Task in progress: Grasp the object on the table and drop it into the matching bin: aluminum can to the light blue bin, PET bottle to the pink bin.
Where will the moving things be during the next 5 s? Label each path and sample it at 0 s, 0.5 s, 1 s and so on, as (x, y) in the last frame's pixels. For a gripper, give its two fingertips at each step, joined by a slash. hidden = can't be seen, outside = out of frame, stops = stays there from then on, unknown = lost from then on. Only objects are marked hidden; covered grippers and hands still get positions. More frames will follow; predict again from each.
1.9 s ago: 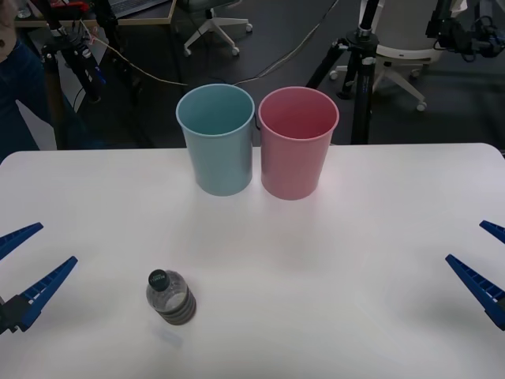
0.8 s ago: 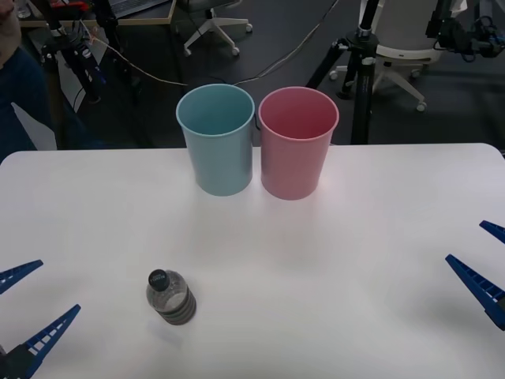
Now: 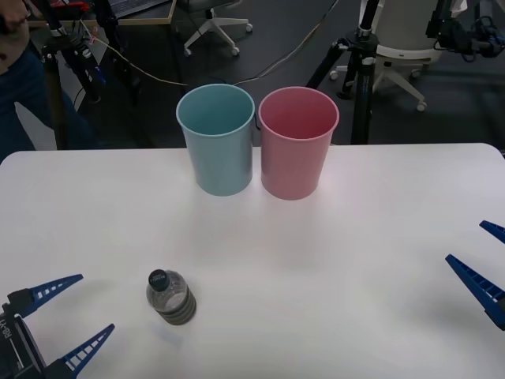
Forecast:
PET bottle with black cap: (171, 298) (171, 298) (171, 298) (171, 298) (171, 298) (171, 297) (166, 293) (147, 282) (134, 259) (148, 219) (162, 179)
robot's left gripper: (110, 325)/(80, 279) (133, 332)/(108, 287) (158, 336)/(133, 289) (178, 325)/(154, 280) (197, 315)/(174, 271) (196, 303)/(180, 271) (188, 291)/(182, 279) (169, 282)/(162, 271) (156, 258)/(149, 248) (159, 239)/(151, 227) (176, 196)/(167, 183)

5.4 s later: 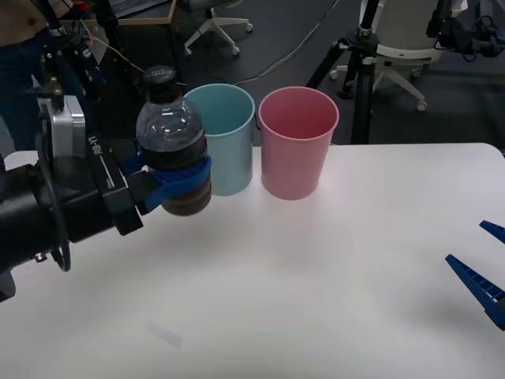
PET bottle with black cap: (173, 147) (204, 100) (235, 54) (259, 30) (283, 29) (297, 38) (302, 43) (306, 48) (309, 52) (303, 97) hidden
robot's left gripper: (206, 156)/(196, 143) (240, 103)/(231, 93) (262, 58)/(252, 51) (280, 33)/(269, 27) (304, 30)/(292, 26) (316, 38)/(305, 33) (321, 47)/(309, 43) (325, 48)/(313, 43) (326, 51)/(314, 46) (335, 47)/(305, 37) (345, 48)/(299, 31)

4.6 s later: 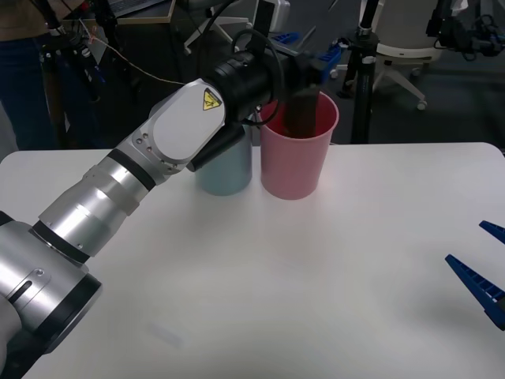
robot's left gripper: (339, 48)/(301, 35) (345, 47)/(299, 30) (342, 47)/(296, 28) (318, 45)/(277, 20) (283, 53)/(247, 23) (242, 66)/(210, 30) (204, 73)/(174, 39) (171, 97)/(144, 61) (139, 143)/(116, 102) (115, 187)/(91, 147) (108, 232)/(82, 191)

